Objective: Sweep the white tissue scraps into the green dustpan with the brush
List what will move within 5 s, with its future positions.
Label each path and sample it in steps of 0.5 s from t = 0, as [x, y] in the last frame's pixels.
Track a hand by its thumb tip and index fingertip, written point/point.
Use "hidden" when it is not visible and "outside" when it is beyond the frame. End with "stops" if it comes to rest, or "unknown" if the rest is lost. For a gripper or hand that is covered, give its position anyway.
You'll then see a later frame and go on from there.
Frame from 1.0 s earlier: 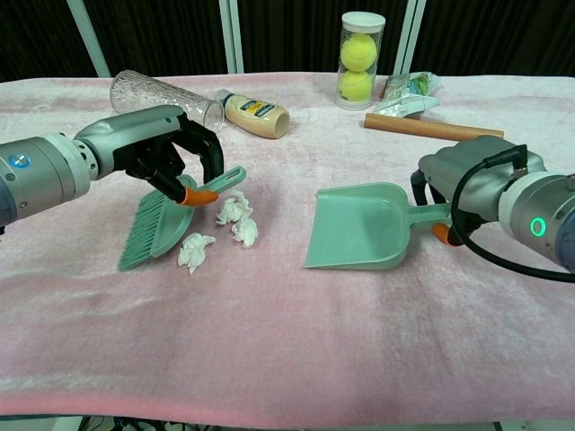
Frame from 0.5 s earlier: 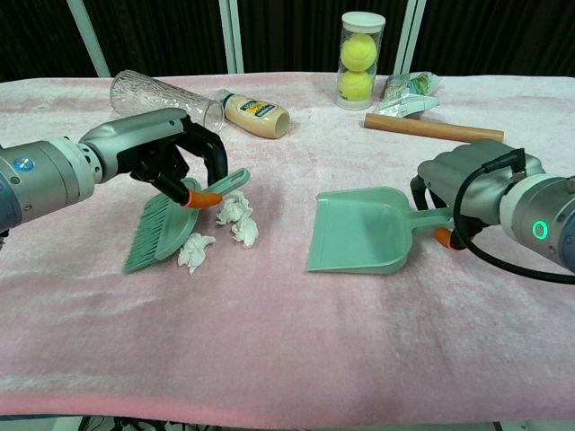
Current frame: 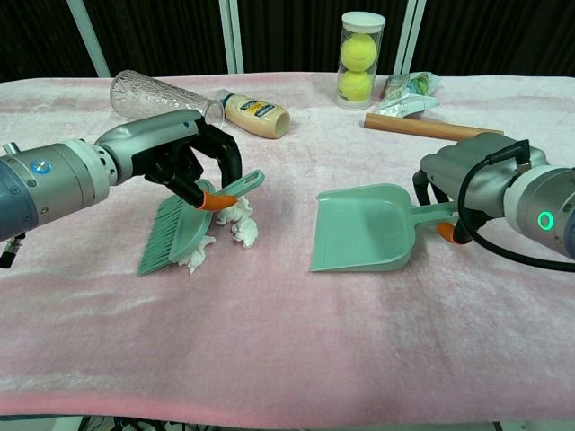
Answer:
green hand brush: [190, 224] [209, 222] [263, 217] [324, 189] [304, 162] [239, 191] [237, 214] [292, 223] [358, 196] [379, 165] [299, 193]
green dustpan: [375, 227] [376, 227] [376, 224] [379, 222] [378, 223] [367, 232] [364, 235] [366, 233] [371, 231] [375, 232] [375, 235]
crumpled white tissue: [195, 251] [197, 251] [229, 249] [249, 250] [239, 256] [236, 257] [245, 257] [266, 259] [308, 250] [287, 252] [289, 252]
crumpled white tissue: [234, 208] [234, 208] [252, 206] [273, 206] [275, 209] [274, 210] [276, 210] [279, 210] [326, 202] stops
crumpled white tissue: [244, 231] [244, 231] [253, 229] [262, 227] [263, 229] [263, 229] [267, 229] [276, 230] [324, 224] stops
left robot hand: [236, 200]/[232, 191] [256, 198]/[251, 188] [317, 193]/[313, 181] [383, 161]/[377, 148] [362, 128]/[355, 114] [295, 159]/[290, 149] [292, 188]/[287, 177] [349, 198]/[345, 186] [419, 168]/[413, 154] [443, 125]/[437, 110] [352, 165]/[348, 152]
right robot hand: [438, 226]/[425, 207] [438, 226]/[426, 207] [438, 223]/[427, 204] [441, 220]/[429, 201] [441, 222]/[429, 203] [430, 231]/[418, 212] [428, 235]/[415, 216] [429, 233]/[416, 214] [435, 232]/[422, 212] [438, 232]/[425, 212] [438, 237]/[425, 217]

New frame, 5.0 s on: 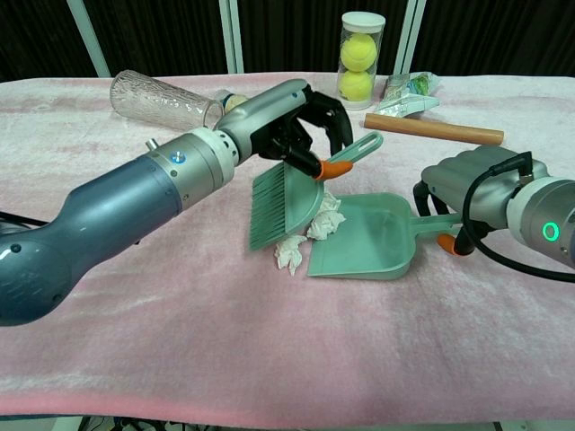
green hand brush: [299, 193] [304, 218] [349, 207] [381, 198] [398, 186] [358, 161] [277, 138] [139, 153] [81, 191] [86, 216] [86, 216]
green dustpan: [375, 235] [377, 235] [377, 235] [386, 237] [388, 238] [388, 237] [390, 236] [397, 244] [404, 247] [407, 250] [416, 252]
crumpled white tissue: [289, 252] [294, 254] [322, 248] [349, 241] [371, 237] [369, 235] [370, 236] [378, 243] [383, 246] [386, 247] [394, 253]
crumpled white tissue: [325, 204] [325, 204] [339, 203] [353, 202] [360, 205] [352, 208] [351, 207] [359, 213] [365, 214] [367, 215] [369, 221]
crumpled white tissue: [325, 224] [330, 223] [351, 220] [371, 216] [383, 214] [379, 213] [380, 212] [387, 219] [393, 221] [396, 222] [399, 224]
left robot hand: [352, 165]/[348, 152] [358, 191]/[353, 178] [406, 176]/[400, 163] [440, 169]/[435, 155] [460, 156]/[455, 140] [419, 131]/[415, 115] [334, 115]/[332, 98] [199, 145]/[201, 130] [141, 192]/[146, 170] [117, 202]/[153, 147] [108, 178]/[137, 119]
right robot hand: [438, 237]/[425, 217] [440, 236]/[427, 216] [440, 236]/[427, 216] [449, 241]/[437, 220] [453, 247]/[440, 225] [453, 242]/[440, 220] [454, 241]/[443, 220] [463, 254]/[450, 232] [468, 259]/[456, 236] [471, 263]/[459, 239] [484, 269]/[455, 224]

